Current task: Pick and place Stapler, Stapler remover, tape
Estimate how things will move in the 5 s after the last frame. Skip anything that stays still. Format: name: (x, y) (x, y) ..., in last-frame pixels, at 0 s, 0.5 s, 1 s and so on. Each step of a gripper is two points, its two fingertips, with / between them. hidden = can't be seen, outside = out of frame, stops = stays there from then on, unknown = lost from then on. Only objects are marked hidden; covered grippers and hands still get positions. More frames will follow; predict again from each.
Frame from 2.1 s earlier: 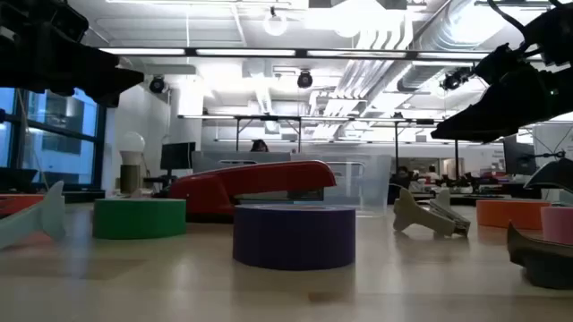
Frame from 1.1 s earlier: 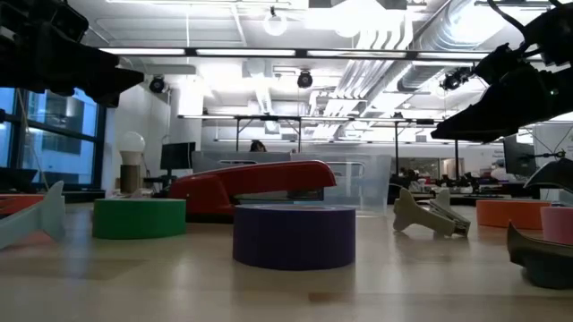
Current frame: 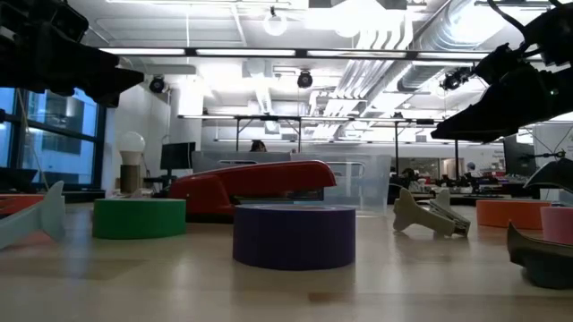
robot's right gripper: (437, 131)/(432, 137) (437, 131)/(432, 137) (437, 131)/(432, 137) (437, 132)/(431, 135) (429, 100)/(424, 106) (424, 38)/(422, 61) (412, 30)/(412, 55) (444, 15)/(433, 55) (474, 65)/(470, 96) (544, 113)/(559, 129) (513, 144)/(540, 153)

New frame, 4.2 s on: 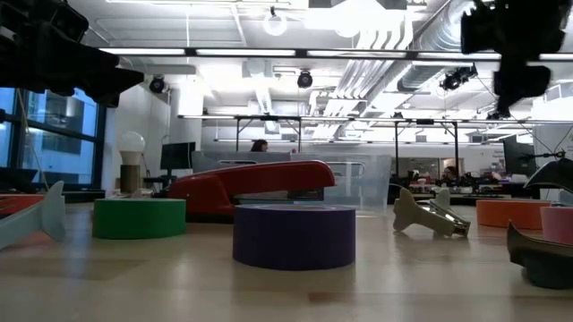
orange tape roll: (513, 214) (513, 214) (513, 214) (513, 214) (513, 214) (514, 214) (504, 198) (457, 149) (396, 105) (371, 90) (361, 87)
robot's left gripper: (141, 80)/(117, 66) (141, 80)/(117, 66) (141, 80)/(117, 66) (141, 80)/(117, 66) (141, 80)/(117, 66) (141, 80)/(117, 66) (141, 80)/(117, 66) (141, 80)/(117, 66) (141, 80)/(117, 66) (141, 80)/(117, 66) (152, 84)/(138, 73)
robot's right gripper: (504, 84)/(504, 112) (544, 121)/(565, 134) (519, 165)/(548, 168) (510, 196)/(542, 196) (522, 216)/(555, 212) (524, 228)/(543, 225) (522, 220)/(526, 220) (455, 160)/(458, 161) (390, 111)/(392, 113) (367, 100)/(368, 101) (359, 96)/(360, 97)

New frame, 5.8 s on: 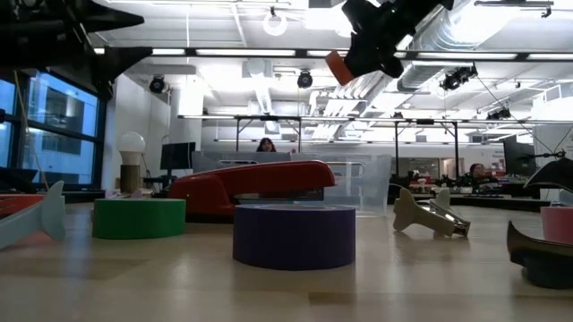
orange tape roll: (339, 68) (325, 49) hidden hidden (308, 1) (308, 1) (306, 0) (306, 0) (298, 19) (289, 39) (280, 64)
robot's left gripper: (153, 51)/(145, 23) (154, 24)/outside outside outside outside outside outside outside outside outside (280, 62)/(282, 60)
robot's right gripper: (337, 77)/(339, 79) (324, 59)/(325, 61) (314, 41)/(315, 44) outside outside outside/(305, 2) outside/(302, 2) (302, 1)/(302, 5) outside/(305, 7) outside/(336, 11) (360, 6)/(363, 26)

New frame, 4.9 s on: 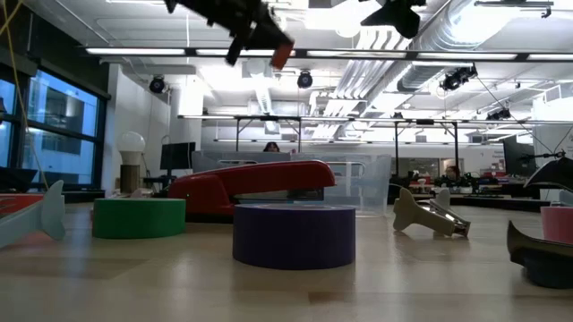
orange tape roll: (282, 55) (271, 104) (264, 146) (261, 164) hidden hidden hidden hidden hidden hidden hidden
robot's left gripper: (287, 47)/(289, 45) (268, 108)/(270, 106) (279, 133)/(281, 131) (270, 158)/(272, 157) (266, 177)/(268, 176) (262, 176)/(273, 173) (263, 141)/(274, 137) (259, 106)/(269, 101) (261, 41)/(271, 30) (157, 58)/(160, 49) (16, 149)/outside
robot's right gripper: (358, 3)/(360, 24) (362, 17)/(368, 35) (363, 22)/(371, 39) (365, 26)/(373, 42) (365, 28)/(374, 44) (368, 31)/(377, 47) (368, 32)/(377, 47) (380, 35)/(387, 50) (399, 7)/(404, 25) (411, 1)/(414, 25) (418, 5)/(420, 28)

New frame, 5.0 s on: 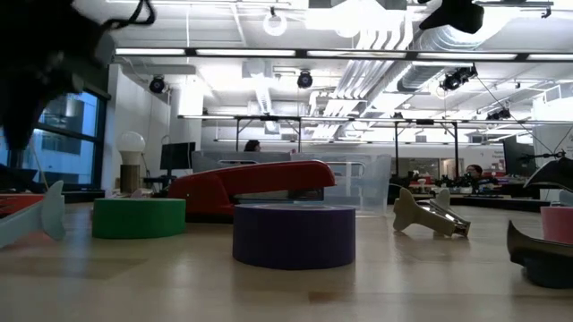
red tape roll: (9, 211) (9, 211) (12, 208) (10, 210) (9, 211) (10, 209) (11, 207) (44, 156) hidden hidden hidden
robot's left gripper: (16, 149)/outside (22, 186)/outside (29, 182)/outside (14, 187)/outside (15, 199)/outside (0, 223)/outside outside (32, 170)/(24, 171) (191, 27)/(188, 24) outside outside
robot's right gripper: (418, 5)/(420, 28) (418, 6)/(420, 28) (419, 7)/(421, 28) (420, 11)/(423, 31) (420, 11)/(423, 31) (420, 11)/(423, 31) (420, 11)/(423, 32) (420, 11)/(423, 32) (420, 12)/(423, 32) outside/(408, 16) outside

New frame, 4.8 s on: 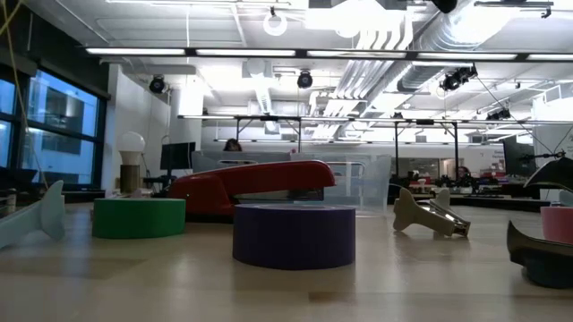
red tape roll: hidden hidden hidden hidden hidden hidden hidden (342, 55) (312, 114) (305, 135) (300, 153)
robot's left gripper: outside outside outside outside outside outside outside outside (220, 45)/(234, 44) (209, 73)/(222, 74) (210, 77)/(223, 78)
robot's right gripper: outside outside outside outside outside outside (351, 10)/(352, 13) (337, 69)/(338, 70) (313, 130)/(314, 131) (307, 153)/(310, 154) (308, 165)/(311, 168)

